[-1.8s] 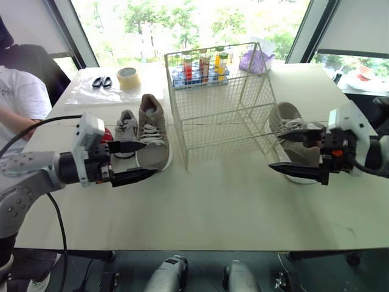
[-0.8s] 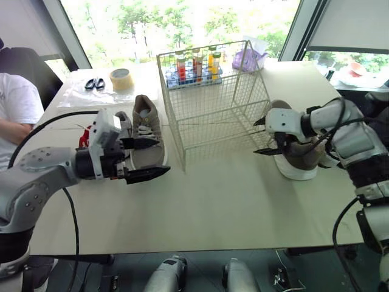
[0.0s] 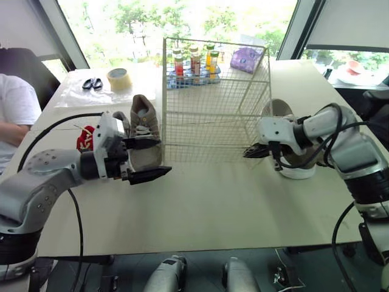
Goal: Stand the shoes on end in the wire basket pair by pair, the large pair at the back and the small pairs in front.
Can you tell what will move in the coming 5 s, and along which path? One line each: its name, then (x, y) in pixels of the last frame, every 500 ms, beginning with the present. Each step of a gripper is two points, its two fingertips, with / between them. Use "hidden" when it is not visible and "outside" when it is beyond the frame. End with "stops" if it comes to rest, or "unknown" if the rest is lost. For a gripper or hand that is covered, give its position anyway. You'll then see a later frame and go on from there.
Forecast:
white wire basket: (215, 102) (218, 108) (218, 111) (218, 110) (219, 110) (218, 110) stops
large grey sneaker: (289, 139) (289, 139) (289, 139) (290, 139) (291, 139) (291, 139) (290, 139) (292, 125) (293, 76) (255, 41) (201, 66)
left gripper: (162, 142)/(173, 168) (161, 140)/(173, 166) (163, 140)/(174, 166) (165, 139)/(176, 166) (167, 139)/(178, 165) (173, 139)/(182, 165) (173, 139)/(182, 166) (174, 137)/(183, 164) (171, 122)/(180, 147) (155, 94)/(163, 110) (138, 79)/(146, 89)
right gripper: (244, 151)/(243, 156) (249, 154)/(247, 159) (250, 156)/(248, 160) (252, 128)/(248, 146) (265, 100)/(258, 130) (301, 135)/(290, 142) (303, 143)/(289, 151) (307, 132)/(299, 140) (317, 81)/(314, 88) (299, 37)/(297, 46) (264, 62)/(261, 74)

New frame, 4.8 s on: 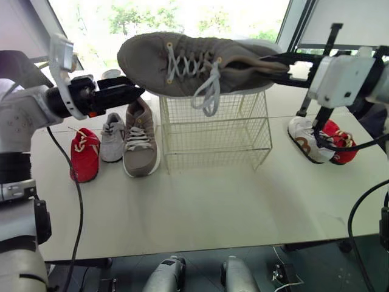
large grey sneaker: (201, 66) (203, 67) (205, 67) (207, 68) (219, 46) (210, 40) (210, 40) (218, 27) (241, 13) (246, 33) (244, 47)
left gripper: (137, 80)/(146, 90) (139, 79)/(147, 87) (140, 78)/(149, 83) (141, 78)/(150, 80) (150, 67)/(159, 68) (148, 67)/(155, 68) (153, 77)/(161, 77) (157, 88)/(165, 89) (155, 96)/(163, 98) (155, 96)/(164, 99) (156, 98)/(165, 102)
right gripper: (260, 59)/(258, 72) (271, 65)/(266, 77) (282, 72)/(273, 82) (293, 78)/(280, 86) (247, 66)/(236, 69) (239, 45)/(228, 45) (236, 30)/(227, 29) (247, 15)/(239, 15) (266, 2)/(260, 4) (261, 15)/(255, 24) (258, 27)/(250, 47)

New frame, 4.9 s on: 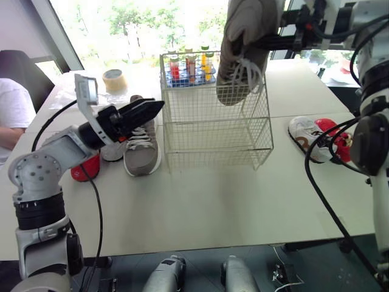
white wire basket: (215, 109) (215, 110) (215, 110) (217, 110) (221, 111) (221, 111) (222, 111) (223, 111) stops
large grey sneaker: (246, 44) (237, 60) (232, 69) (235, 70) (239, 70) (239, 70) (240, 70) (242, 70) (244, 69) (245, 68) (246, 67)
large grey sneaker: (142, 137) (140, 137) (139, 137) (141, 137) (144, 135) (144, 135) (145, 135) (149, 127) (161, 90) (172, 53) (183, 16)
small white sneaker: (113, 137) (112, 138) (111, 139) (113, 138) (115, 136) (116, 136) (117, 135) (119, 134) stops
left gripper: (156, 99)/(165, 102) (156, 98)/(165, 102) (155, 98)/(165, 103) (148, 101)/(156, 106) (139, 105)/(143, 109) (139, 114)/(146, 118) (141, 118)/(148, 123) (145, 116)/(153, 121) (149, 80)/(158, 87) (153, 44)/(163, 52) (156, 8)/(168, 18)
right gripper: (258, 26)/(251, 44) (258, 33)/(248, 60) (266, 28)/(253, 62) (256, 39)/(245, 77) (231, 68)/(223, 110) (226, 73)/(219, 116) (225, 73)/(217, 116) (224, 73)/(215, 116) (225, 71)/(215, 115) (226, 70)/(216, 113) (227, 68)/(216, 112)

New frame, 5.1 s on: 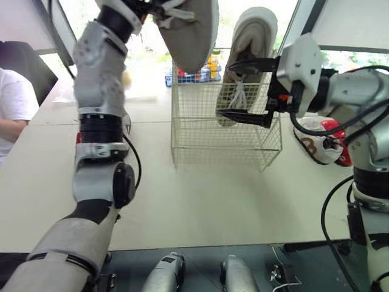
large grey sneaker: (185, 9) (190, 9) (198, 21) (197, 43) (195, 55) (194, 60) (193, 64) (191, 69) stops
left gripper: (157, 1)/(169, 11) (161, 0)/(176, 3) (165, 0)/(188, 7) (176, 32)/(190, 41) (164, 48)/(196, 64) (171, 71)/(194, 89) (179, 94)/(193, 114) (186, 117)/(191, 139) (186, 121)/(194, 144) (188, 121)/(197, 144) (190, 121)/(199, 144)
right gripper: (227, 68)/(216, 111) (229, 72)/(217, 114) (230, 72)/(218, 115) (230, 73)/(218, 116) (230, 74)/(218, 116) (260, 95)/(247, 126) (289, 116)/(276, 136) (319, 136)/(306, 147) (327, 140)/(315, 152) (328, 141)/(318, 152) (327, 143)/(320, 150)

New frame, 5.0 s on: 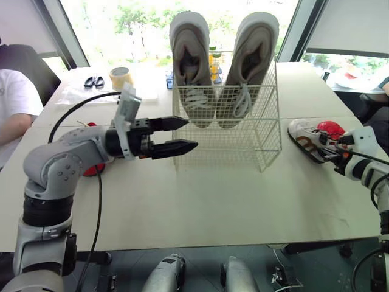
small white sneaker: (314, 141) (318, 42) (279, 39) (219, 85) (209, 82) (220, 48) (223, 46) (233, 56) (244, 70) (251, 95) (249, 110)
left gripper: (190, 121)/(199, 144) (183, 98)/(191, 111) (179, 90)/(186, 97) (175, 89)/(183, 91) (173, 81)/(182, 82) (180, 58)/(188, 57) (183, 59)/(192, 58) (178, 80)/(187, 83) (174, 98)/(184, 104) (174, 104)/(185, 114) (175, 104)/(186, 113)
right gripper: (326, 143)/(320, 150) (335, 43)/(328, 50) (304, 37)/(299, 49) (255, 78)/(251, 96) (272, 61)/(259, 102) (249, 68)/(239, 68) (245, 38)/(235, 35) (250, 43)/(243, 47) (257, 53)/(252, 63) (264, 74)/(260, 92) (264, 86)/(260, 107)

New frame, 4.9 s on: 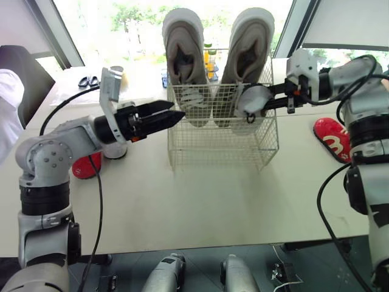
white wire basket: (222, 109) (220, 109) (219, 109) (223, 109) (224, 109) (224, 109) (224, 109) (228, 110) (231, 110) (233, 111) (235, 112)
large grey sneaker: (244, 68) (242, 68) (240, 68) (247, 68) (246, 68) (247, 68) (248, 68) (252, 69) (255, 71) (257, 73) (260, 74)
large grey sneaker: (187, 68) (185, 68) (183, 68) (190, 68) (189, 68) (189, 68) (190, 67) (195, 68) (199, 70) (202, 71) (204, 73)
small white sneaker: (250, 109) (244, 111) (240, 112) (246, 112) (245, 112) (245, 112) (246, 112) (249, 113) (252, 115) (254, 116) (257, 117)
small white sneaker: (115, 134) (114, 135) (113, 136) (117, 134) (117, 134) (116, 132) (115, 41) (146, 24) (176, 52) (191, 67) (207, 82)
left gripper: (174, 103)/(186, 113) (175, 105)/(186, 114) (143, 90)/(162, 98) (116, 105)/(122, 110) (119, 118)/(124, 123) (118, 125)/(122, 131) (103, 37)/(115, 39) (129, 9)/(142, 10) (160, 49)/(178, 53) (176, 68)/(194, 72) (192, 86)/(209, 92)
right gripper: (263, 90)/(259, 107) (267, 76)/(263, 106) (272, 49)/(265, 94) (239, 73)/(236, 120) (238, 74)/(233, 123) (240, 72)/(234, 120) (253, 68)/(241, 115) (262, 97)/(252, 136) (260, 136)/(249, 168) (261, 134)/(248, 166) (262, 132)/(247, 164)

